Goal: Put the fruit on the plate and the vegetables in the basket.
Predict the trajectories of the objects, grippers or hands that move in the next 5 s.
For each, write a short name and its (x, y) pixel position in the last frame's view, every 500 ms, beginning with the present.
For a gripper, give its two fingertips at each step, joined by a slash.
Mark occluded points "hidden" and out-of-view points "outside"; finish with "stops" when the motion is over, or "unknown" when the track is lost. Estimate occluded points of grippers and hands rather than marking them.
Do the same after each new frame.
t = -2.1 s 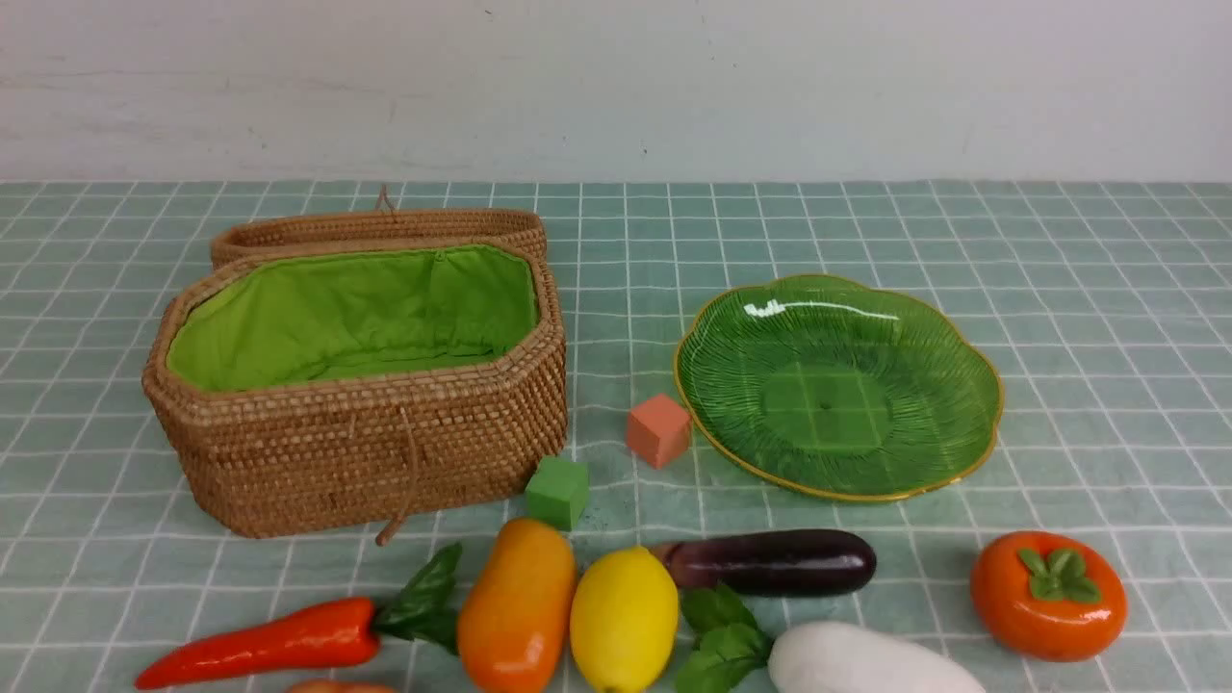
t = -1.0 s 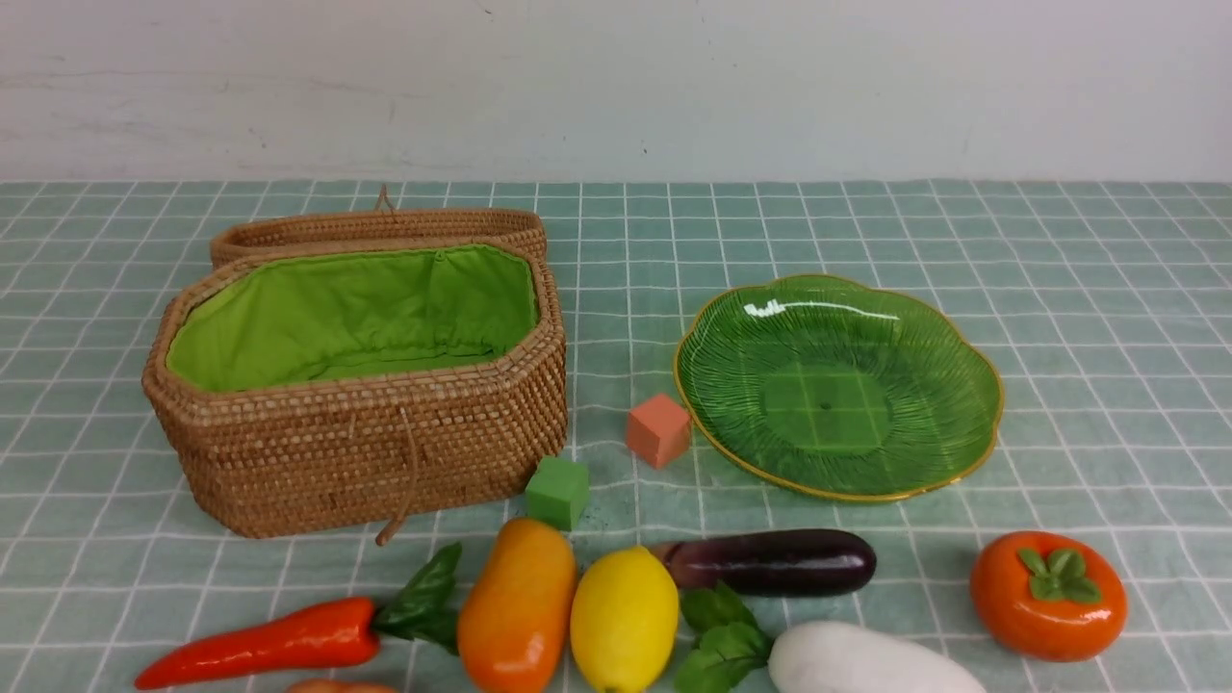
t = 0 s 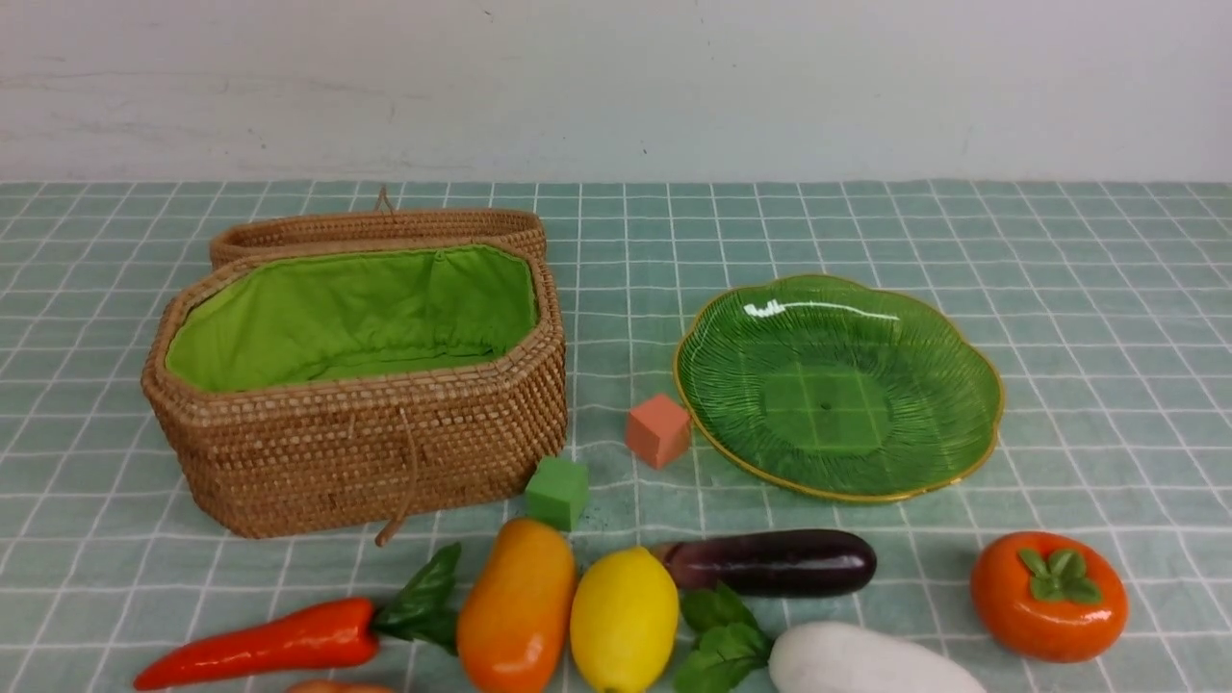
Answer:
orange persimmon: (1049, 597) (1049, 597) (1049, 597) (1049, 597) (1049, 597) (1049, 597) (1049, 597) (1049, 597) (1049, 597) (1043, 592) (1026, 579)
robot's right gripper: outside outside outside (1225, 562)/outside (1136, 579)/(1208, 607) (1094, 597)/(1196, 638) (1097, 594)/(1200, 638) (1115, 593)/(1210, 651) (1103, 602)/(1196, 659) (1101, 552)/(1190, 606) (1022, 566)/(1092, 620)

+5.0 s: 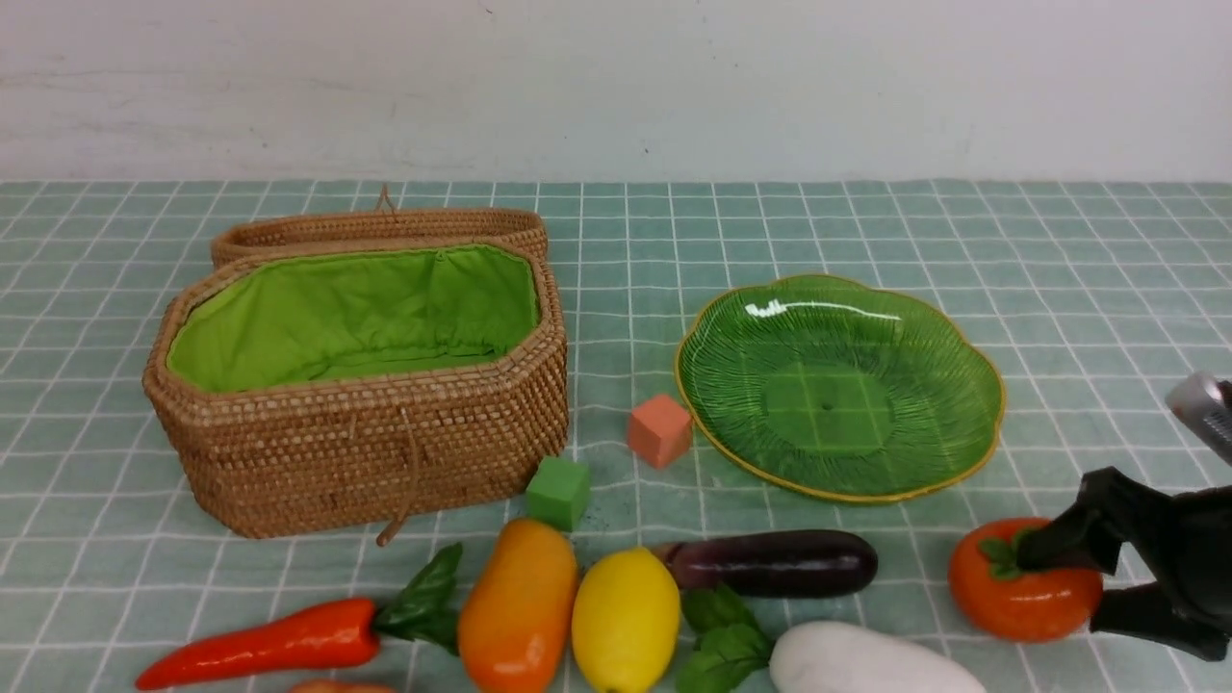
orange persimmon: (1026, 579) (1014, 574) (1049, 527) (1056, 395) (990, 294) (891, 278) (853, 303) (845, 335) (859, 347) (874, 359) (864, 364)
robot's right gripper: (1022, 566)/(1092, 620) (1002, 565)/(1056, 610) (1038, 511)/(1099, 546) (1067, 375)/(1130, 405) (942, 248)/(998, 270) (862, 249)/(912, 270) (844, 286)/(891, 310) (839, 320)/(886, 341) (846, 342)/(915, 360) (947, 355)/(1028, 363) (890, 652)/(948, 578)

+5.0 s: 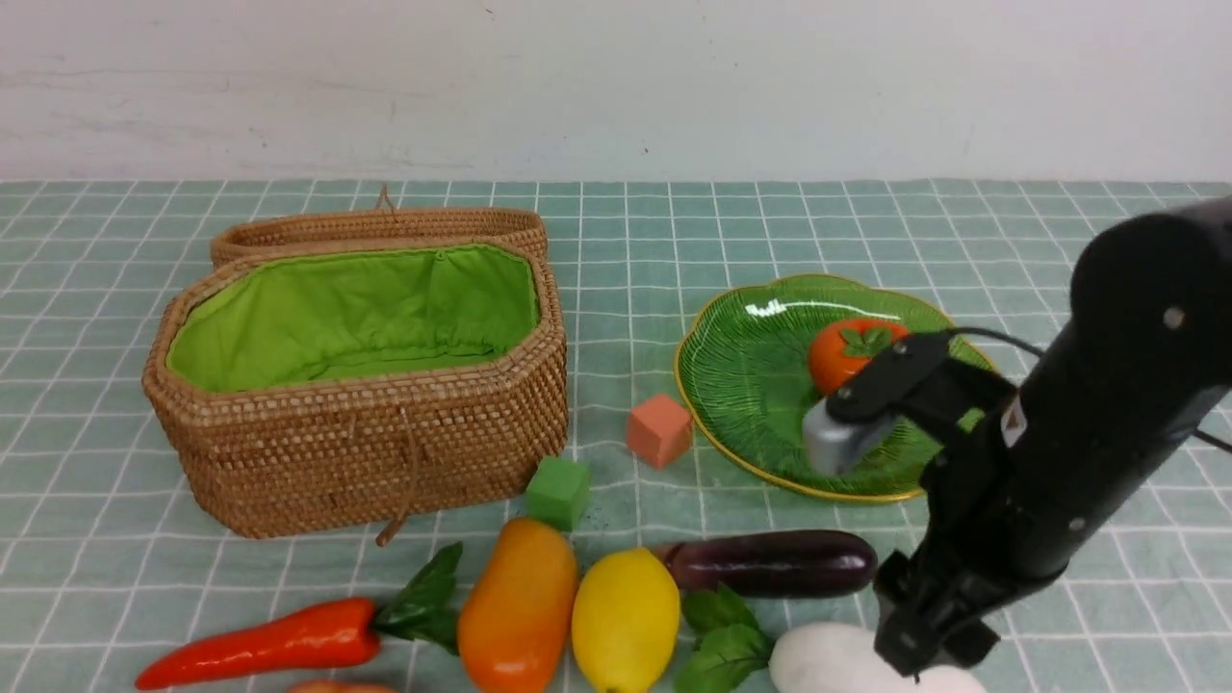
white radish with leaves: (847, 666) (847, 658) (790, 504) (502, 159) (403, 248) (372, 372) stops
purple eggplant: (766, 564) (766, 564) (766, 564) (766, 564) (766, 564) (766, 564) (766, 564) (772, 569) (681, 466) (436, 192) (362, 252)
robot's right gripper: (890, 652)/(948, 578) outside/(903, 661) (846, 607)/(880, 533) (486, 214)/(540, 177) (411, 277)/(472, 231) (527, 287)/(564, 220) (765, 545)/(775, 462) (764, 591)/(768, 513) (775, 545)/(779, 491) (432, 187)/(469, 145) (356, 281)/(404, 232)

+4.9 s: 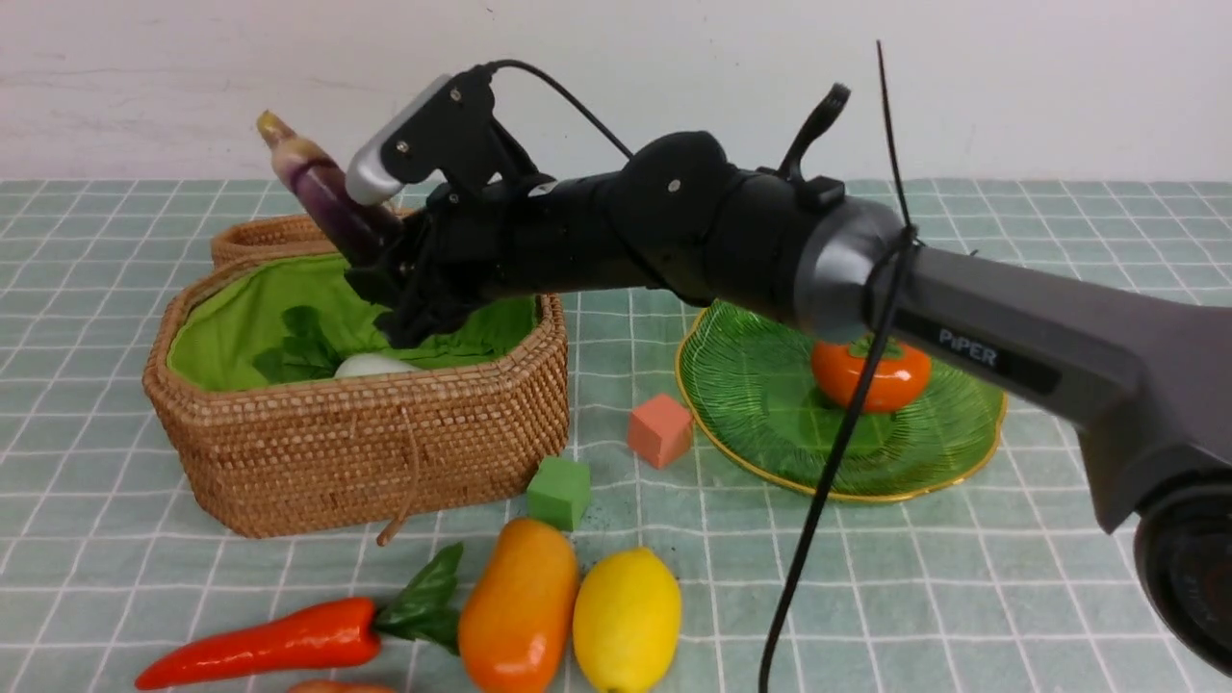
purple eggplant: (352, 218) (400, 389) stops
yellow lemon: (626, 620) (626, 620) (626, 620) (608, 620) (618, 637) (768, 460) (837, 407) (827, 431) (810, 422) (814, 426) (818, 431)
orange mango: (518, 606) (518, 606) (518, 606) (500, 606) (508, 608) (545, 604) (525, 605) stops
robot's right gripper: (361, 278)/(399, 237) (332, 337)/(382, 254) (602, 486)/(689, 455) (576, 594)/(667, 596) (576, 627)/(660, 616) (729, 441)/(807, 444) (811, 388)/(885, 386) (805, 366)/(895, 370) (863, 402)/(931, 388) (1220, 438)/(1220, 438) (1202, 626)/(1203, 626)

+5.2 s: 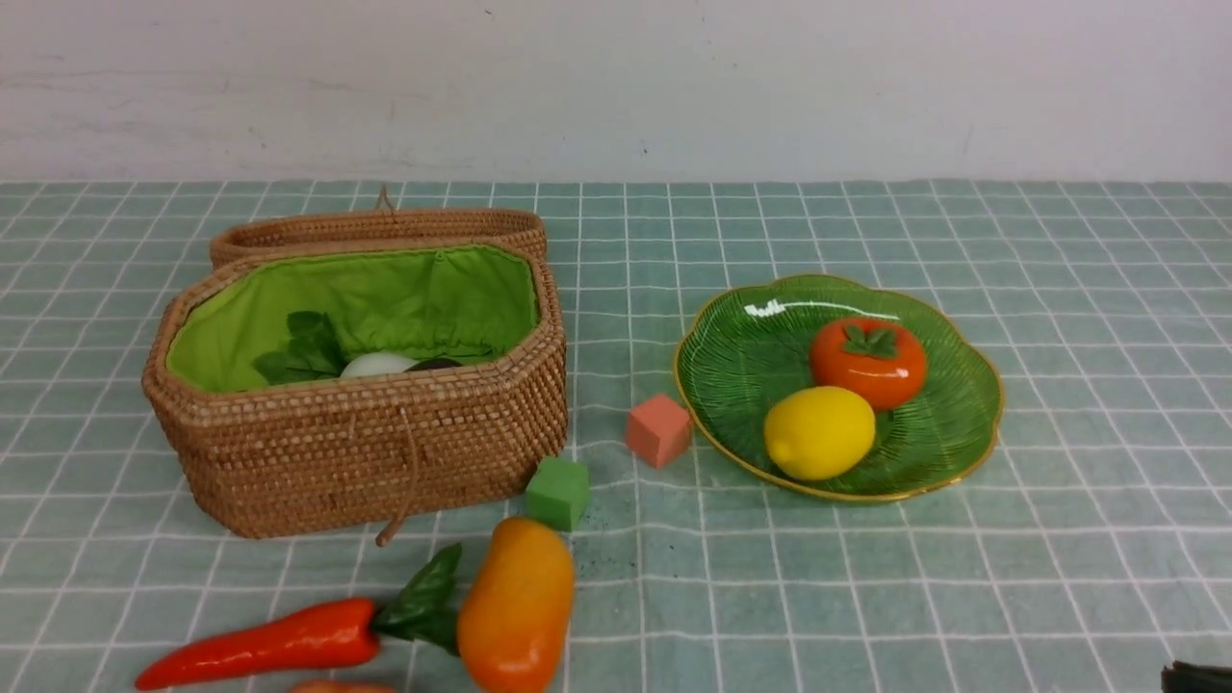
robot's right gripper: (1174, 691)/(1175, 690) outside outside outside outside outside outside stops

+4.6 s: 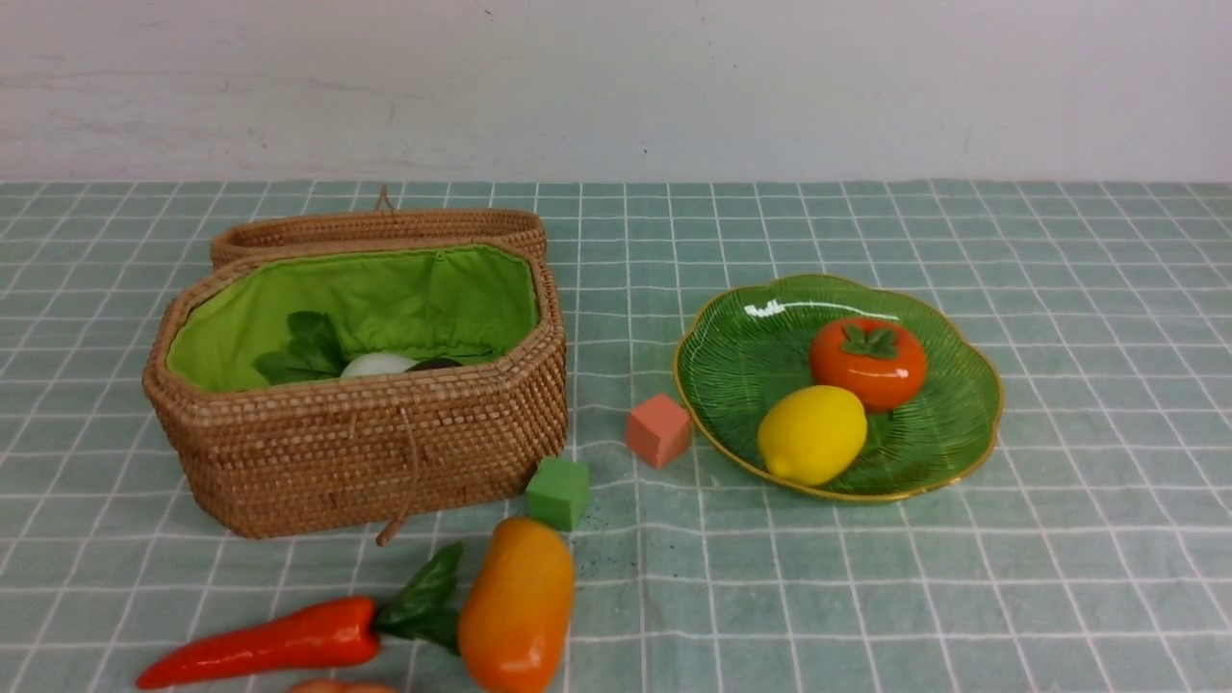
red-orange carrot with leaves: (308, 633) (308, 633) (308, 633) (308, 633) (308, 633) (308, 633) (283, 507) (282, 318) (335, 197) (379, 295) (374, 346)
robot's left gripper: outside outside (61, 632)/(125, 646) (118, 595)/(200, 642) (246, 587)/(279, 668) (260, 623)/outside (238, 608)/(252, 645) (190, 282)/(217, 324) (308, 233)/(323, 270) (339, 290)/(353, 325) (260, 300)/(305, 387)

